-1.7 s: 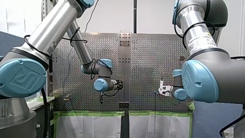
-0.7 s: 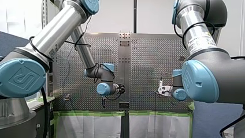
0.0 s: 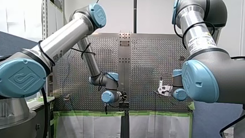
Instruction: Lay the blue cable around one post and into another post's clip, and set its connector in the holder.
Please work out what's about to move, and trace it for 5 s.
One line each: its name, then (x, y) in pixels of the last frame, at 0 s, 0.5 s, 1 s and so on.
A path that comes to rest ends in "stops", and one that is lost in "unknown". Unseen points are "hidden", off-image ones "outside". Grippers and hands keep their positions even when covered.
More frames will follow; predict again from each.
robot's left gripper: (125, 96) (126, 95) (128, 102) (129, 103) (129, 104) (130, 102) stops

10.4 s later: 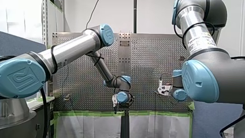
robot's left gripper: (130, 98) (130, 98) (129, 98) (130, 98) (131, 99) (135, 99) (141, 99) stops
robot's right gripper: (169, 87) (169, 88) (169, 88) (169, 88) (169, 88) (171, 90) (172, 92) (168, 91) (164, 92) (165, 94) (173, 94)

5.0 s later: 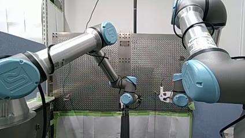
robot's left gripper: (140, 99) (140, 99) (143, 97) (144, 96) (144, 97) (143, 97) (143, 97) (142, 97) stops
robot's right gripper: (173, 94) (181, 96) (184, 95) (183, 94) (182, 92) (183, 92) (182, 91) (180, 88) (181, 86) stops

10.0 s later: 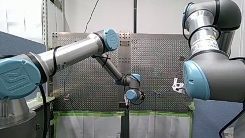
robot's left gripper: (143, 96) (143, 96) (143, 96) (143, 96) (144, 96) (149, 97) (155, 96) (155, 96) (154, 96) (152, 97) (150, 98)

